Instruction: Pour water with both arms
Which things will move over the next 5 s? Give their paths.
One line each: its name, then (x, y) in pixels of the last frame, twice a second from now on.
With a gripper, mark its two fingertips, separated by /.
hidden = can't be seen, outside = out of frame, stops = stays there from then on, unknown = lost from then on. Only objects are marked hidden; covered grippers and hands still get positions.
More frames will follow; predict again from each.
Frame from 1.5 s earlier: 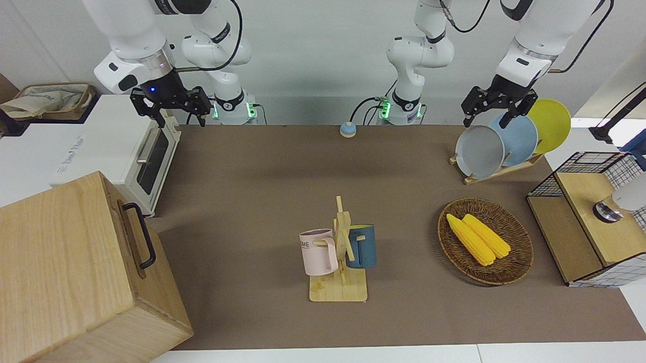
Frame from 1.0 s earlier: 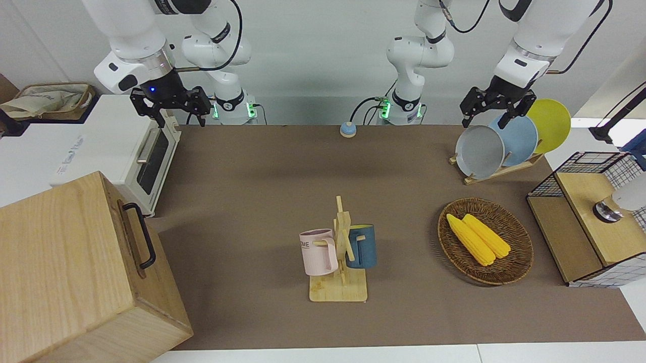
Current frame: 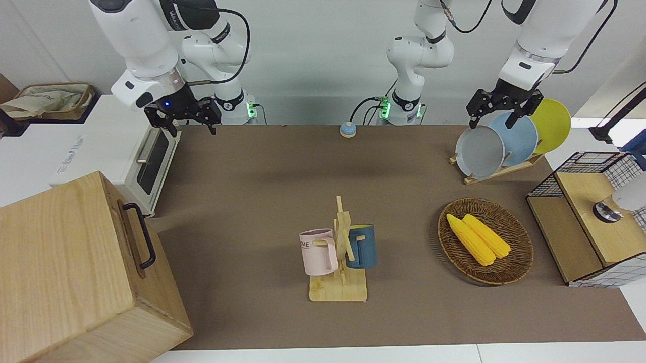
left gripper: (174, 136)/(214, 134) (208, 159)/(246, 154) (243, 181)/(278, 174) (266, 204)/(301, 194) (280, 224)/(315, 213) (281, 233)/(314, 221) (287, 240)/(313, 230) (293, 246)/(310, 236) (297, 248)/(306, 241) (298, 249)/(303, 243) (295, 249)/(300, 242)
right gripper: (472, 128)/(508, 128) (512, 130)/(546, 132) (552, 132)/(584, 136) (582, 139)/(614, 143) (603, 150)/(635, 155) (608, 171)/(640, 175) (613, 182)/(642, 185) (616, 192)/(642, 194) (617, 197)/(639, 198) stops

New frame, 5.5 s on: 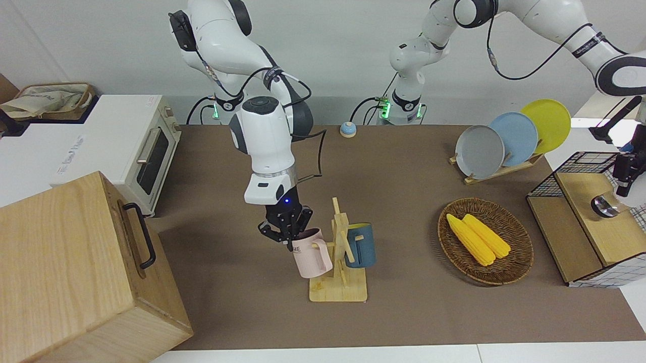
pink mug: (312, 253) (296, 247) (278, 244) (261, 227) (267, 199) (313, 181) (348, 173) (376, 178) (384, 182) stops
white bottle with metal cap: (627, 193) (625, 174) (620, 147) (585, 128) (535, 121) (498, 119) (481, 120) (475, 123) (473, 123) (472, 123) (446, 126)
left gripper: (291, 250)/(296, 243) (275, 243)/(280, 237) (256, 241)/(261, 235) (241, 225)/(246, 218) (251, 196)/(257, 192) (300, 175)/(306, 172) (337, 165)/(343, 164) (367, 170)/(373, 169) (372, 171)/(390, 171) (357, 161)/(385, 167) (296, 152)/(329, 158)
right gripper: (622, 196)/(641, 197) (623, 176)/(642, 178) (619, 149)/(638, 150) (569, 136)/(592, 137) (517, 129)/(542, 130) (482, 125)/(506, 126) (465, 125)/(489, 126) (458, 128)/(483, 129) (456, 128)/(481, 129) (456, 128)/(480, 129) (432, 129)/(456, 131)

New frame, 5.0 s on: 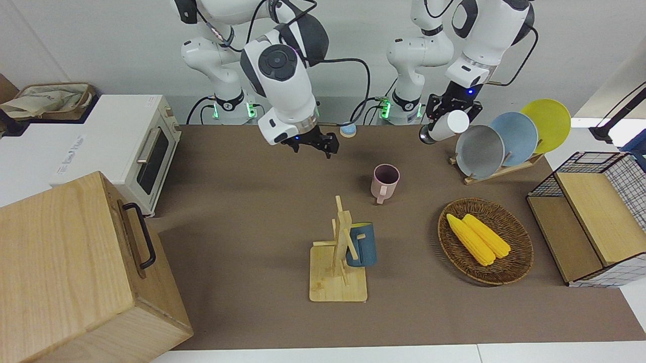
white bottle with metal cap: (446, 126) (422, 128) (412, 133) (402, 138) (394, 143) stops
left gripper: (296, 152)/(329, 158) (233, 154)/(269, 156) (205, 149)/(244, 151) (180, 144)/(220, 145) (162, 139)/(203, 139) stops
right gripper: (432, 129)/(456, 131) (410, 130)/(434, 132) (400, 135)/(424, 137) (390, 140)/(414, 142) (382, 144)/(406, 146) (381, 146)/(404, 149) (382, 147)/(402, 152) (383, 146)/(402, 153) stops

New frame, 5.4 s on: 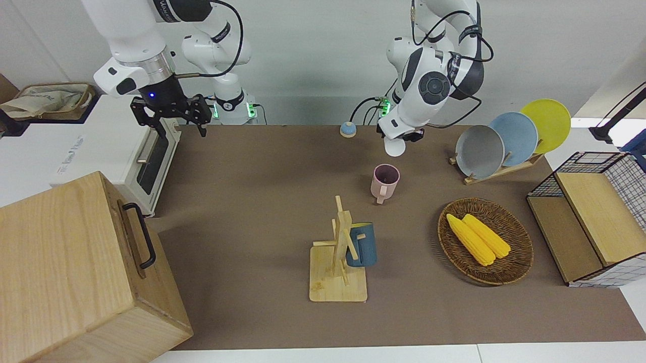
white bottle with metal cap: (394, 145) (394, 145) (394, 146) (394, 146) (395, 145) (411, 150) (452, 156) (512, 151) (570, 154) (606, 163) (620, 173)
right gripper: (384, 141)/(403, 149) (384, 141)/(403, 149) (384, 142)/(403, 150) (384, 143)/(404, 150) (384, 145)/(407, 149) (398, 153)/(422, 155) (437, 160)/(462, 162) (494, 158)/(520, 160) (550, 163)/(577, 165) (587, 171)/(614, 173) (607, 178)/(631, 180)

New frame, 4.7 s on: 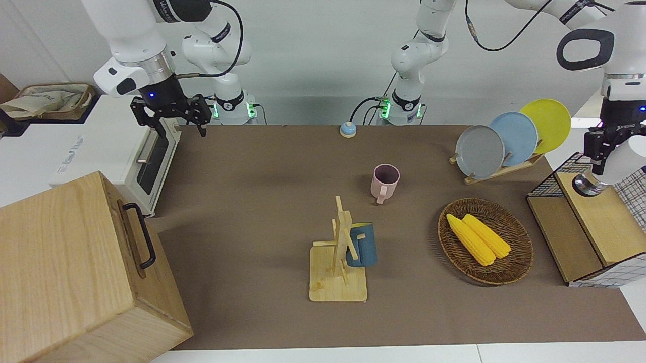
white bottle with metal cap: (616, 165) (622, 177) (628, 188) stops
right gripper: (598, 173)/(624, 175) (612, 180)/(635, 182) (624, 187)/(644, 189) (623, 191)/(643, 193) (619, 194)/(640, 196) (619, 193)/(642, 195) (619, 190)/(644, 192) (612, 177)/(643, 180) (606, 160)/(638, 165) (591, 139)/(623, 147) (566, 138)/(597, 139)

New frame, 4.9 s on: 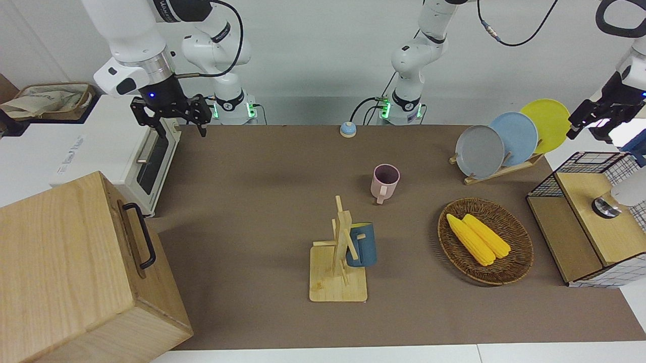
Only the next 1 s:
right gripper: (570, 138)/(602, 140) (535, 134)/(568, 132) (492, 130)/(526, 129)

